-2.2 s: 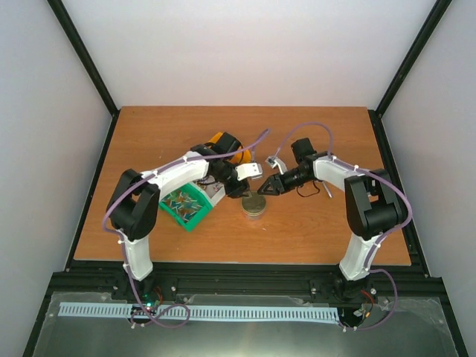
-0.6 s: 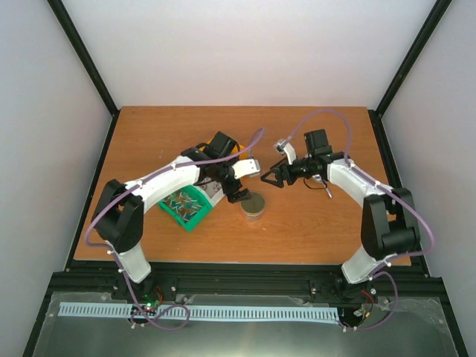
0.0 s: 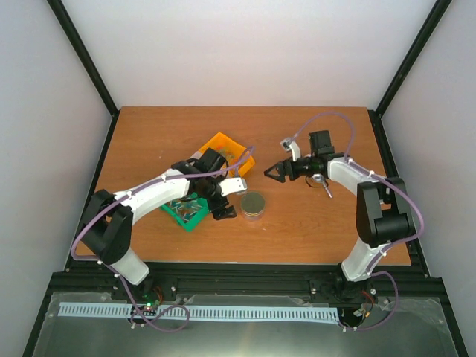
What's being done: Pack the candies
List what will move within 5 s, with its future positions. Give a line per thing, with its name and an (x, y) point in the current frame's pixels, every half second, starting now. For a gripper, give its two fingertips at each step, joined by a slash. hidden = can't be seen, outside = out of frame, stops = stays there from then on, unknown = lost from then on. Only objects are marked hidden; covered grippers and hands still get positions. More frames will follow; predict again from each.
clear glass jar: (254, 208) (254, 208) (252, 209) (251, 211) (251, 213) (253, 219) (257, 217) (258, 214) (255, 213) (248, 207) (240, 201)
gold metal lid: (254, 203) (254, 202) (252, 204) (251, 206) (251, 207) (253, 215) (257, 212) (259, 208) (255, 207) (248, 202) (239, 195)
robot's left gripper: (229, 194)/(236, 216) (236, 199)/(242, 214) (234, 185)/(242, 198) (237, 180)/(243, 193) (230, 200)/(234, 211) (231, 221)/(233, 231) (240, 219)/(242, 227) (242, 187)/(247, 193) (234, 182)/(239, 190) stops
robot's right gripper: (265, 174)/(275, 168) (259, 190)/(264, 189) (260, 209)/(265, 209) (265, 203)/(269, 202) (259, 204)/(261, 203) (262, 213)/(264, 212) (265, 213)/(267, 211) (277, 207)/(279, 203) (265, 224)/(267, 219) (240, 215)/(242, 209) (266, 187)/(269, 181)

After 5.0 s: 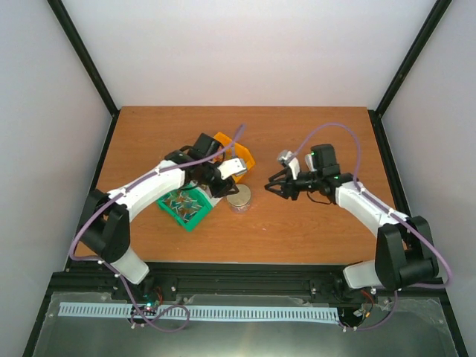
clear glass jar: (239, 201) (239, 201) (239, 201) (240, 202) (241, 209) (241, 214) stops
gold metal lid: (239, 195) (239, 195) (239, 195) (240, 196) (241, 204) (241, 209) (239, 210) stops
robot's left gripper: (234, 184)/(238, 192) (244, 190)/(245, 197) (237, 178)/(243, 197) (236, 187)/(241, 205) (235, 201)/(237, 219) (232, 192)/(236, 215) (232, 195)/(236, 220) (233, 199)/(237, 224) (234, 201)/(239, 223) (238, 204)/(234, 227) (236, 196)/(238, 222)
robot's right gripper: (265, 187)/(269, 181) (273, 185)/(277, 181) (270, 192)/(278, 183) (260, 206)/(270, 189) (249, 224)/(256, 202) (240, 228)/(248, 206) (234, 229)/(241, 207) stops

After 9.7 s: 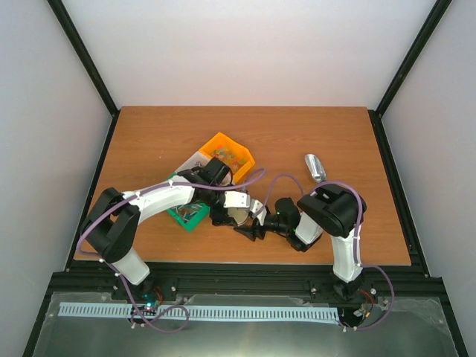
robot's left gripper: (237, 204)/(235, 227) (240, 206)/(239, 229) (239, 201)/(243, 223) (239, 200)/(244, 222) (239, 204)/(238, 226) (238, 209)/(233, 230) (239, 209)/(234, 230) (239, 205)/(237, 230) (240, 176)/(245, 202) (190, 143)/(210, 159) (149, 167)/(172, 169)
robot's right gripper: (234, 229)/(240, 210) (235, 234)/(242, 210) (234, 228)/(244, 205) (234, 225)/(243, 207) (235, 229)/(242, 210) (234, 236)/(241, 212) (245, 228)/(251, 203) (258, 208)/(267, 185) (263, 172)/(277, 151) (307, 136)/(328, 125) (324, 157)/(344, 154)

